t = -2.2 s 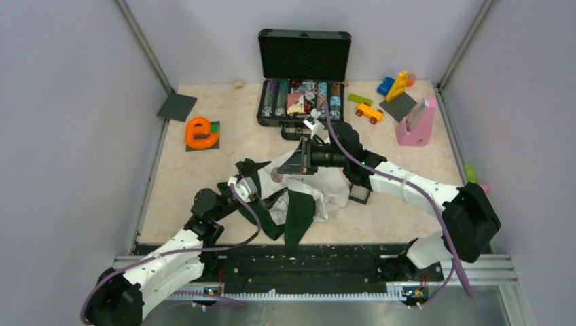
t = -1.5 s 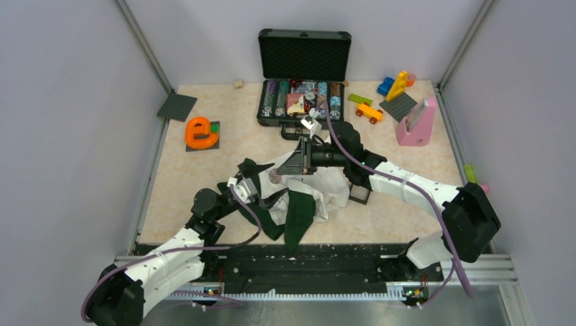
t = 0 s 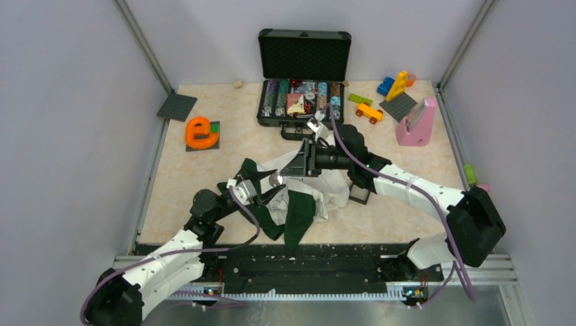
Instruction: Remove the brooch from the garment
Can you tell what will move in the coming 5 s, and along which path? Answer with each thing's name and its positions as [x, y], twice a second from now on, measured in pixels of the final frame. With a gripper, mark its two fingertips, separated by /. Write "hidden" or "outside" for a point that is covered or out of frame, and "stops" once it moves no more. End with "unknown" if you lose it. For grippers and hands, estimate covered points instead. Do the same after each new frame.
white and green shirt: [288, 195] [288, 191] [279, 181] [253, 163] stops
round pinkish brooch: [276, 179] [270, 177] [261, 179] [258, 177] [270, 182] [274, 184] [274, 184] [274, 184] [274, 184] [277, 180] [283, 174]
robot's left gripper: [278, 171]/[285, 183] [271, 169]/[279, 180] [260, 171]/[270, 180] [258, 170]/[268, 179] [272, 177]/[280, 186] [275, 178]/[282, 186] [274, 177]/[282, 186] [274, 177]/[282, 186] [274, 177]/[282, 186] [274, 177]/[282, 186] [277, 180]/[285, 189]
robot's right gripper: [281, 172]/[284, 172] [309, 190]/[318, 188] [276, 195]/[283, 193] [258, 152]/[279, 147] [334, 162]/[359, 164] [355, 179]/[380, 186] [351, 184]/[376, 192] [349, 182]/[374, 190] [349, 184]/[372, 191] [351, 186]/[369, 192] [335, 181]/[351, 182]

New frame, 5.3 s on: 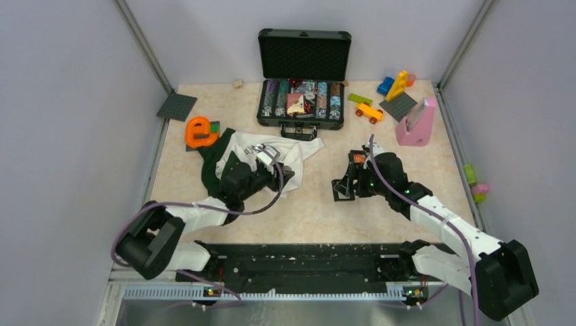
black square display box with clear window: [343, 189] [344, 188] [334, 182] [323, 170] [321, 164] [322, 163] [321, 165] stops
robot's left gripper: [285, 165]/[294, 172] [288, 172]/[296, 178] [277, 156]/[298, 165] [290, 165]/[300, 168] [310, 166]/[309, 167] [319, 166]/[316, 167] [319, 169]/[319, 168] [319, 168]/[319, 167] stops
robot's right gripper: [337, 187]/[352, 186] [338, 185]/[353, 184] [331, 184]/[343, 183] [322, 164]/[327, 164] [324, 157]/[324, 160] [325, 158]/[323, 161] [324, 159]/[323, 162] stops

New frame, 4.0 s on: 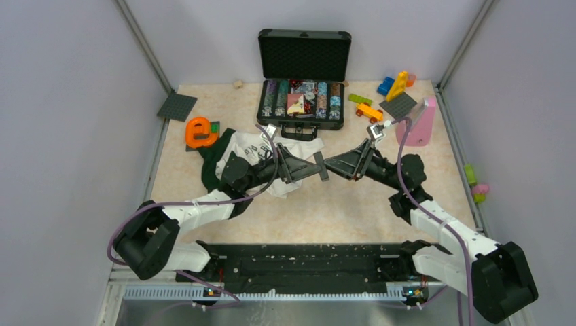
black square display box with clear window: [321, 167] [323, 167] [324, 168] [325, 169] [325, 168] [322, 170] [320, 173] [320, 174] [319, 176] [315, 178] [307, 179]
robot's left gripper: [321, 167]/[321, 166] [322, 168]/[322, 168] [323, 169]/[323, 167] [323, 167]/[323, 165] [323, 165]/[322, 164] [319, 168]/[319, 167] [307, 171]/[310, 172] [306, 175]/[311, 174] [309, 173]/[310, 172] [306, 174]/[307, 174] [300, 175]/[302, 175]
robot's right gripper: [324, 161]/[323, 164] [324, 162]/[323, 165] [324, 163]/[324, 166] [326, 164]/[325, 167] [325, 163]/[324, 166] [326, 165]/[325, 168] [326, 165]/[328, 168] [325, 168]/[330, 170] [324, 169]/[330, 171] [322, 176]/[335, 178] [298, 185]/[320, 179]

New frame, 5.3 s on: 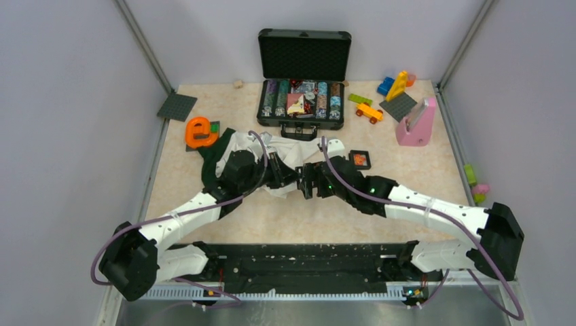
black square display box with clear window: [306, 178] [307, 175] [310, 176] [317, 178] [324, 180] [331, 182] stops
robot's left gripper: [299, 175]/[301, 175] [298, 175]/[300, 175] [297, 175]/[302, 175] [286, 171]/[299, 171] [284, 174]/[288, 174] [276, 189]/[284, 190] [276, 182]/[291, 186] [279, 183]/[293, 189] [276, 181]/[291, 186] [280, 180]/[292, 184] [282, 180]/[294, 185]
robot's right gripper: [301, 185]/[322, 179] [318, 179]/[327, 177] [323, 179]/[325, 178] [334, 181]/[336, 180] [346, 181]/[348, 181] stops

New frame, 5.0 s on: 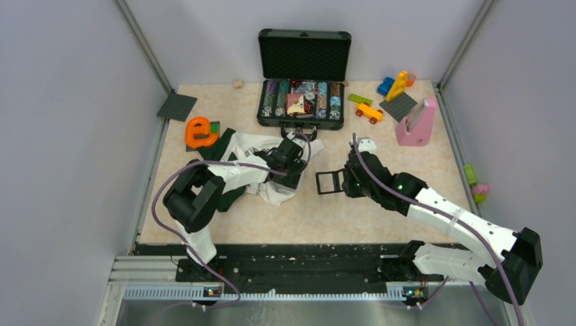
black square display box with clear window: [330, 182] [331, 183] [333, 185] [330, 192] [326, 195] [325, 196] stops
robot's left gripper: [282, 180]/[295, 185] [282, 180]/[294, 185] [282, 181]/[293, 185] [288, 177]/[298, 182] [311, 194]/[317, 202] [319, 187]/[325, 196] [317, 192]/[322, 201] [318, 192]/[324, 203] [316, 189]/[326, 206] [311, 187]/[321, 195] [307, 199]/[310, 200]
robot's right gripper: [344, 184]/[347, 184] [345, 185]/[347, 184] [346, 186]/[349, 186] [344, 193]/[346, 193] [337, 193]/[339, 192] [334, 195]/[336, 195] [334, 196]/[336, 196] [336, 196]/[338, 196] [337, 194]/[339, 194] [327, 195]/[338, 193] [328, 192]/[332, 191]

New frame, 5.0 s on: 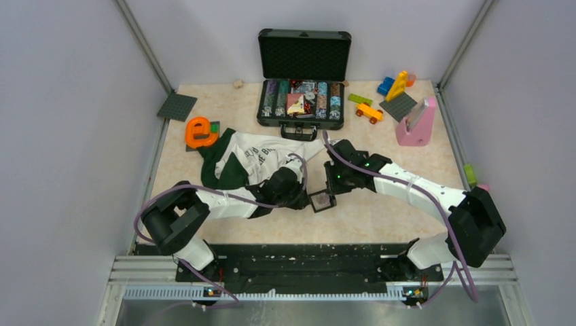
round pinkish brooch: [321, 200] [321, 200] [322, 200] [325, 199] [328, 200] hidden hidden hidden [361, 180] stops
black square display box with clear window: [322, 200] [322, 200] [323, 199] [326, 199] [328, 200] [330, 198] [335, 192] [349, 186] [361, 180] stops
robot's left gripper: [306, 200]/[309, 201] [306, 201]/[307, 201] [308, 199]/[308, 199] [310, 199]/[310, 199] [310, 199]/[310, 199] [295, 182]/[295, 182] [272, 181]/[272, 181] [260, 182]/[260, 182] [222, 167]/[246, 162] [190, 172]/[213, 166] [197, 160]/[220, 156]
robot's right gripper: [328, 192]/[331, 191] [328, 189]/[330, 189] [334, 188]/[335, 188] [326, 193]/[327, 193] [323, 198]/[327, 197] [315, 207]/[318, 206] [324, 200]/[327, 199] [342, 182]/[347, 182] [356, 153]/[381, 152] [388, 163]/[412, 169] [391, 159]/[415, 164]

